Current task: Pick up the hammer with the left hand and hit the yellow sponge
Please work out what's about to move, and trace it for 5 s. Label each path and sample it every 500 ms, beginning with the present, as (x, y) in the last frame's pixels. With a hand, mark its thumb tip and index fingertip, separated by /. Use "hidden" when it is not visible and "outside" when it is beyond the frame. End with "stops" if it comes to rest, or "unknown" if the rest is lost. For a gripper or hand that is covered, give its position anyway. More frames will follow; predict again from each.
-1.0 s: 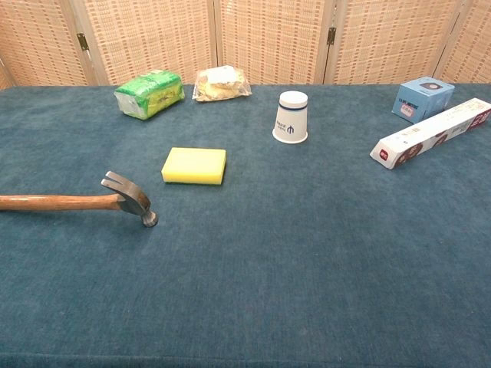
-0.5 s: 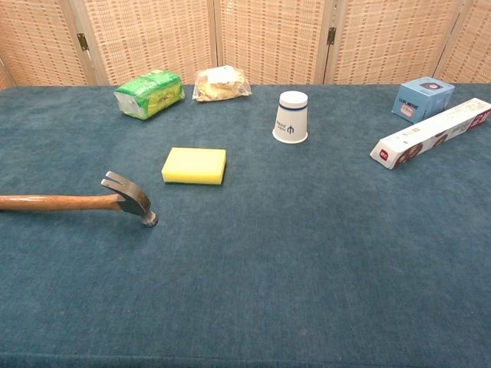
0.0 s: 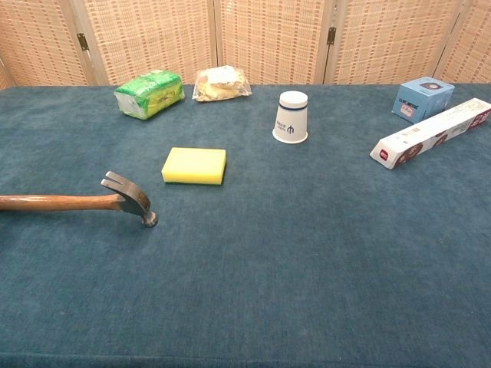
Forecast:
claw hammer with wooden handle: (75, 202) (75, 202) (75, 202) (75, 202) (75, 202) (75, 202) (77, 188) (81, 158) (107, 130) (123, 146) (109, 137)
left robot hand: outside (36, 209)/(70, 153) (69, 223)/(97, 183) (72, 215)/(94, 194) (72, 213)/(91, 199) (73, 212)/(84, 204) (73, 198)/(84, 198) (73, 169)/(86, 172) (108, 141)/(121, 146) (131, 156)/(141, 161) (118, 147)/(123, 157)

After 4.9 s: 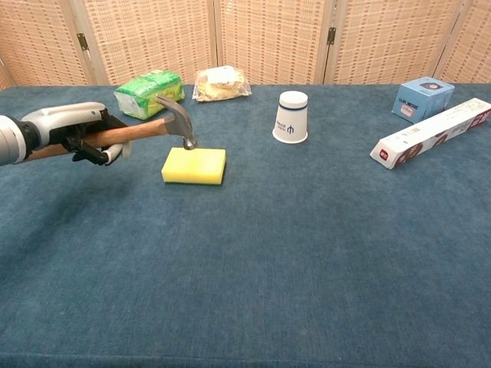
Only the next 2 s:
claw hammer with wooden handle: (112, 136) (98, 140) (102, 146) (104, 155) (96, 149)
left robot hand: (121, 146)/(126, 156) (104, 151)/(110, 160) (111, 156)/(114, 169) (115, 166)/(117, 179) (103, 161)/(105, 174)

